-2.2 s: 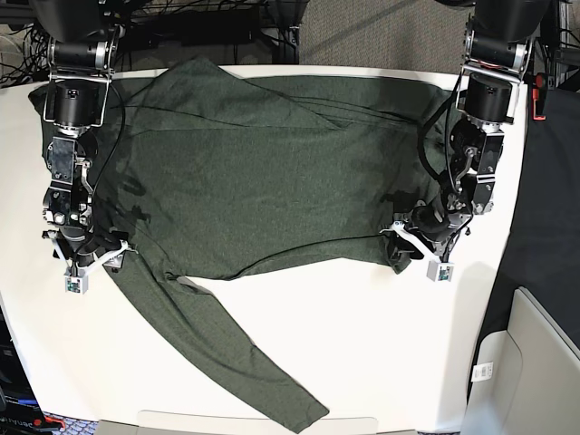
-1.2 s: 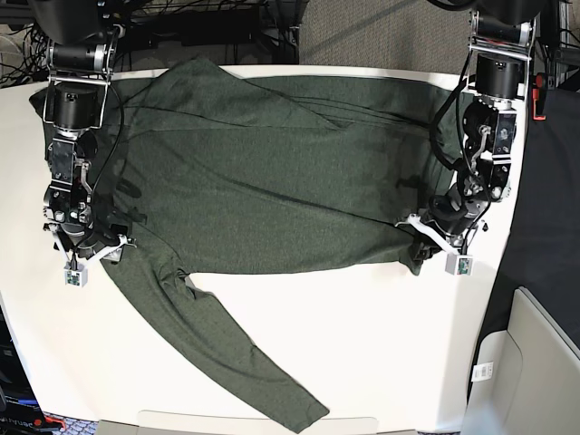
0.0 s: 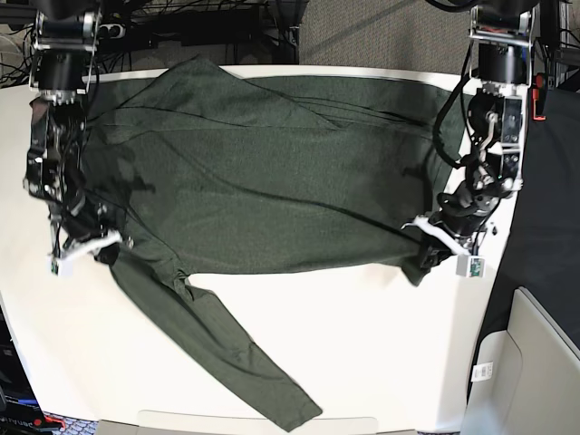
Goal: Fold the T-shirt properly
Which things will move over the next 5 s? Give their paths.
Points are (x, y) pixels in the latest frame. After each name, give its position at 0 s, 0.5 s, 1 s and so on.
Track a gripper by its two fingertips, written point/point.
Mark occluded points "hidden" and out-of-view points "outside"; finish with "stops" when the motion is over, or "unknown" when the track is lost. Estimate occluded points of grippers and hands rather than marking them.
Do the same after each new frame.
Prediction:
dark green long-sleeved T-shirt: (256, 188) (250, 172) (243, 164) (242, 158) (240, 158) (240, 158) (240, 158) (240, 158) (241, 157) (241, 154) (240, 149)
robot's left gripper: (426, 262)/(424, 262) (447, 239)/(445, 239) (453, 207)/(451, 207) (455, 184)/(453, 184) (448, 152)/(445, 152) (455, 153)/(437, 152) (457, 154)/(436, 152) (457, 154)/(436, 152) (457, 160)/(435, 158) stops
robot's right gripper: (119, 257)/(118, 257) (100, 226)/(99, 225) (66, 205)/(65, 205) (72, 192)/(71, 192) (79, 199)/(70, 197) (96, 228)/(83, 223) (119, 257)/(98, 247) (131, 265)/(111, 254) (146, 261)/(138, 256) (155, 255)/(153, 254) (189, 180)/(188, 180)

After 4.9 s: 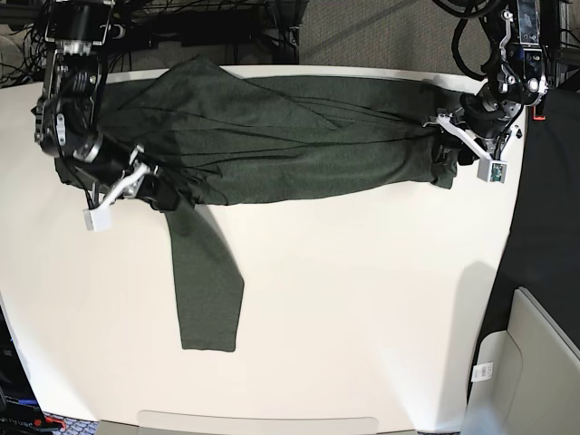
dark green long-sleeved T-shirt: (240, 150) (242, 145) (242, 142) (242, 141) (242, 141) (242, 141) (242, 141) (244, 139) (246, 137) stops
robot's right gripper: (182, 196)/(181, 196) (208, 134)/(206, 135) (204, 120)/(203, 121) (189, 104)/(178, 118) (149, 188)/(129, 202) (173, 234)/(151, 238) (204, 228)/(182, 232) (233, 220)/(232, 221) (299, 218)/(298, 219) (380, 188)/(379, 190) (391, 170)/(380, 185)

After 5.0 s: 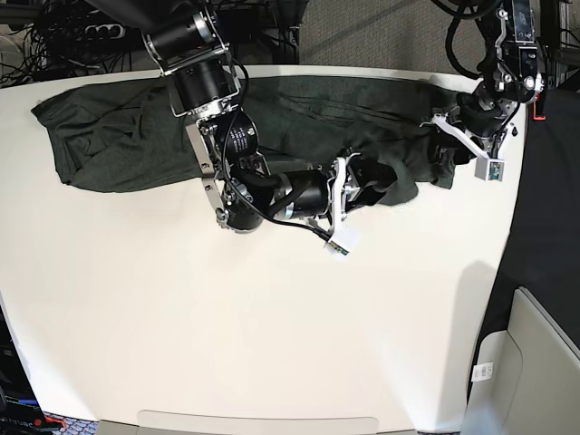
robot's left gripper: (457, 160)/(435, 159) (486, 160)/(460, 161) (484, 155)/(458, 157) stops
robot's right gripper: (391, 170)/(380, 185) (317, 196)/(303, 210) (362, 197)/(346, 212) (381, 161)/(368, 178) (387, 152)/(374, 167) (379, 156)/(376, 160) (419, 118)/(417, 123) (424, 160)/(404, 182) (401, 149)/(392, 157) (416, 144)/(415, 147) (422, 110)/(421, 113)

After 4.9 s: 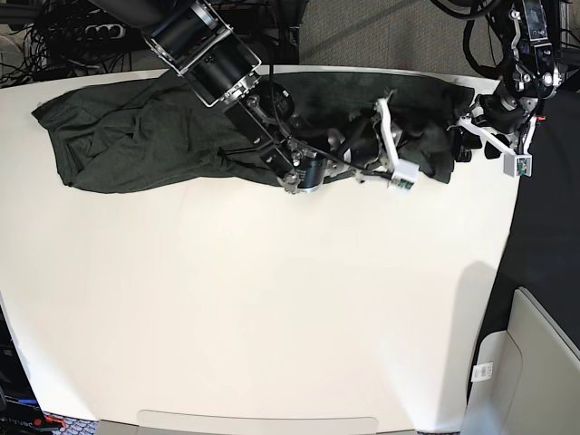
robot's left gripper: (484, 155)/(458, 156) (484, 155)/(458, 157) (487, 150)/(455, 151) (513, 156)/(481, 159) (496, 140)/(461, 134) (489, 140)/(457, 136) (496, 144)/(464, 142) (469, 128)/(438, 126) (450, 135)/(420, 131) (418, 139)/(398, 134) (436, 157)/(432, 157)
robot's right gripper: (420, 116)/(419, 119) (413, 126)/(403, 150) (345, 132)/(331, 159) (306, 150)/(288, 173) (306, 149)/(288, 173) (306, 149)/(289, 173) (306, 150)/(289, 174) (306, 150)/(288, 174) (306, 150)/(288, 174) (295, 157)/(277, 180) (215, 173)/(194, 194)

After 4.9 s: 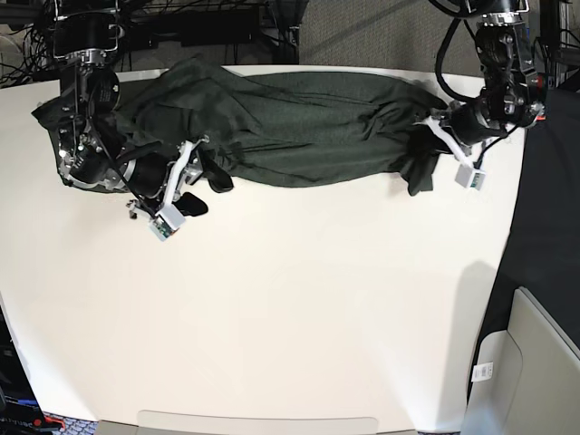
dark green long-sleeved T-shirt: (238, 130) (275, 138) (263, 137) (240, 132) (235, 131) stops
robot's left gripper: (419, 151)/(415, 150) (447, 187)/(443, 187) (391, 190)/(387, 189) (326, 182)/(323, 180) (288, 168)/(284, 167) (288, 169)/(272, 162) (345, 179)/(328, 173) (377, 154)/(360, 149) (363, 146)/(346, 142) (359, 143)/(345, 139) (348, 137)/(333, 134)
robot's right gripper: (228, 179)/(207, 200) (201, 164)/(189, 179) (193, 175)/(185, 183) (188, 178)/(179, 186) (187, 179)/(178, 187) (183, 183)/(174, 190) stops

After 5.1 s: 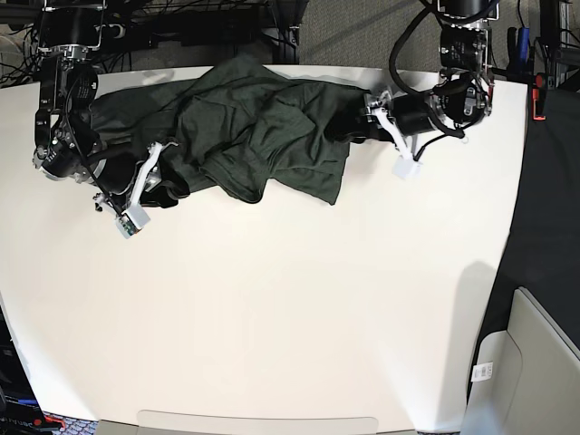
dark green long-sleeved T-shirt: (233, 130) (237, 145) (268, 160) (268, 160) (267, 160) (267, 160) (267, 160) (272, 160) (277, 160) (284, 162) (271, 165)
robot's left gripper: (341, 133)/(328, 130) (366, 179)/(364, 179) (392, 190)/(389, 190) (390, 184)/(387, 185) (383, 176)/(380, 176) (383, 176)/(381, 176) (383, 177)/(381, 177) (385, 176)/(382, 177) (385, 176)/(382, 176) (385, 176)/(382, 176) (382, 172)/(380, 172)
robot's right gripper: (187, 185)/(177, 193) (177, 180)/(168, 188) (163, 156)/(140, 172) (173, 135)/(150, 148) (166, 127)/(135, 141) (164, 127)/(135, 135) (161, 127)/(133, 133) (198, 139)/(171, 144) (212, 136)/(196, 139) (222, 151)/(219, 152) (169, 159)/(166, 159)

